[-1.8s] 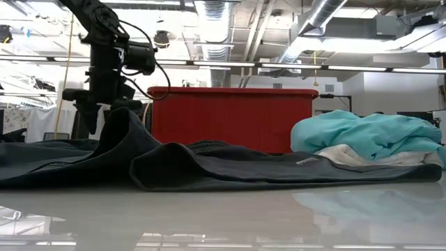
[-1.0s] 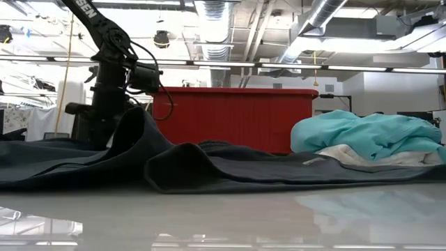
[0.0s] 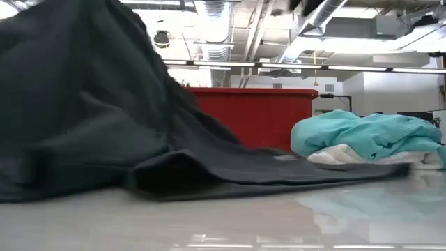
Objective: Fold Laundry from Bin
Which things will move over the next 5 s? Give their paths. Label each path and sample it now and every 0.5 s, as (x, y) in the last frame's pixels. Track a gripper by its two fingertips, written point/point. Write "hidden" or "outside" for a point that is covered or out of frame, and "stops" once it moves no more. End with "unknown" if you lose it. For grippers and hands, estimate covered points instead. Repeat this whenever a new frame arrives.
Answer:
dark gray shorts: (122, 127) (87, 138) (87, 139) (86, 139) (87, 140) (89, 142) (89, 142) (89, 141) (102, 131) (130, 117) (159, 116)
robot's left gripper: outside (51, 4)/(51, 4) (39, 8)/(39, 8) (39, 9)/(39, 9) (40, 8)/(40, 8) (40, 8)/(40, 8) (40, 8)/(40, 8) (40, 8)/(40, 8) (52, 5)/(52, 5) (93, 3)/(93, 3) (144, 24)/(144, 24)
robot's right gripper: (287, 15)/(300, 20) (201, 63)/(206, 73) (166, 109)/(175, 116) (158, 131)/(169, 139) (149, 132)/(162, 141) (148, 148)/(163, 156) (153, 143)/(165, 151) (155, 149)/(159, 151) (165, 97)/(165, 97) (218, 59)/(219, 59) (236, 44)/(236, 44)

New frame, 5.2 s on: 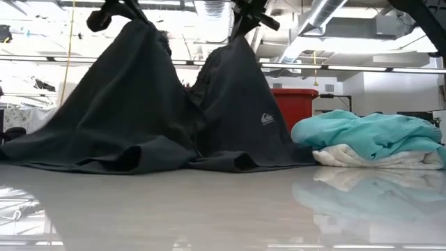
dark gray shorts: (171, 115) (190, 116) (187, 117) (178, 114) (169, 110) (187, 114) (218, 126) (206, 137) (194, 148) (184, 160) (178, 171)
robot's left gripper: (150, 26)/(150, 26) (187, 29)/(187, 29) (189, 32)/(189, 32) (197, 7)/(197, 7) outside outside outside outside (93, 80)/(93, 80) (99, 101)/(102, 101) (127, 55)/(129, 41)
robot's right gripper: (232, 41)/(233, 42) (213, 24)/(214, 25) (205, 29)/(206, 30) (203, 19)/(204, 20) outside outside outside (296, 25)/(297, 26) (270, 91)/(271, 90) (266, 111)/(278, 108) (281, 64)/(285, 72)

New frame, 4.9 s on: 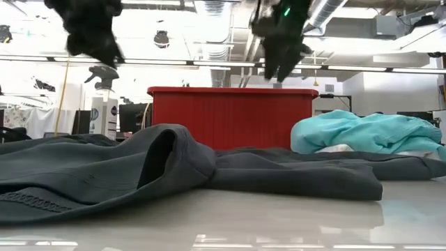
dark gray shorts: (178, 171) (178, 171) (178, 171) (187, 160) (196, 150) (206, 139) (202, 148) (199, 153) (199, 153) (199, 155) (199, 158)
robot's left gripper: (118, 70)/(123, 63) (148, 69)/(148, 57) (153, 80)/(154, 70) (152, 80)/(154, 69) (153, 81)/(156, 70) (154, 81)/(157, 71) (148, 86)/(151, 78) (143, 89)/(145, 82) stops
robot's right gripper: (267, 79)/(278, 81) (337, 22)/(322, 56) (364, 166)/(343, 169) (351, 186)/(347, 184) (303, 42)/(303, 47) (205, 25)/(208, 35) (229, 14)/(234, 52) outside/(367, 24) (412, 83)/(351, 112) (400, 162)/(347, 165) (353, 197)/(318, 189)

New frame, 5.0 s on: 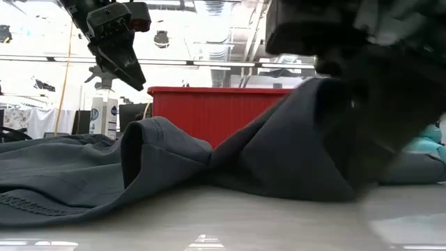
dark gray shorts: (199, 158) (204, 156) (210, 149) (217, 130) (213, 133) (203, 152) (192, 170) (188, 178) stops
robot's left gripper: (143, 89)/(145, 83) (142, 90)/(144, 84) (143, 89)/(146, 84) (144, 88)/(147, 83) (144, 88)/(147, 83) (152, 73)/(155, 55) (151, 37)/(151, 10) (142, 4)/outside (146, 29)/(143, 1) (146, 35)/(144, 7) (127, 67)/(126, 46)
robot's right gripper: (353, 197)/(318, 189) (367, 215)/(351, 211) (372, 90)/(371, 92) (236, 18)/(237, 25) outside/(332, 23) (320, 99)/(335, 101) (298, 58)/(313, 66) (338, 60)/(355, 75) (317, 122)/(337, 131) (307, 153)/(326, 157) (311, 165)/(319, 166)

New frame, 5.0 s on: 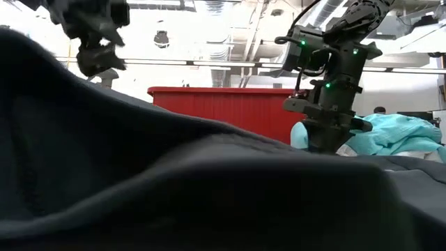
dark gray shorts: (190, 177) (194, 178) (220, 171) (254, 164) (254, 163) (254, 164) (247, 172) (241, 175) (238, 177) (235, 179) (230, 180)
robot's left gripper: (127, 67)/(126, 46) (112, 138)/(112, 131) (134, 169)/(135, 161) (165, 148)/(172, 133) (94, 115)/(100, 104) (52, 148)/(52, 148) (64, 181)/(64, 181) (155, 154)/(155, 154) (137, 67)/(137, 67) (119, 92)/(119, 92) (116, 136)/(116, 136)
robot's right gripper: (311, 165)/(319, 166) (326, 161)/(327, 161) (319, 107)/(321, 108) (269, 70)/(271, 72) (263, 63)/(265, 65) (263, 63)/(264, 65) (262, 62)/(264, 64) (255, 62)/(256, 64) (242, 46)/(243, 48) (230, 46)/(231, 48) (189, 47)/(191, 50)

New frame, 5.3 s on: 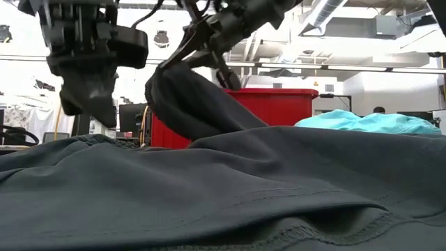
robot's left gripper: (114, 125)/(114, 125) (8, 112)/(8, 112) (16, 147)/(16, 147) (10, 174)/(10, 174) (68, 156)/(68, 156) (75, 152)/(75, 152) (99, 94)/(99, 94) (108, 58)/(108, 58) (107, 66)/(107, 66) (107, 69)/(107, 69) (111, 70)/(111, 70)
robot's right gripper: (162, 67)/(164, 69) (155, 68)/(156, 71) (154, 67)/(155, 69) (143, 65)/(145, 68) (110, 57)/(112, 60) (112, 64)/(122, 84) (206, 65)/(213, 80) (297, 107)/(292, 109) (331, 140)/(322, 136) (337, 161)/(330, 156) (335, 115)/(333, 115)

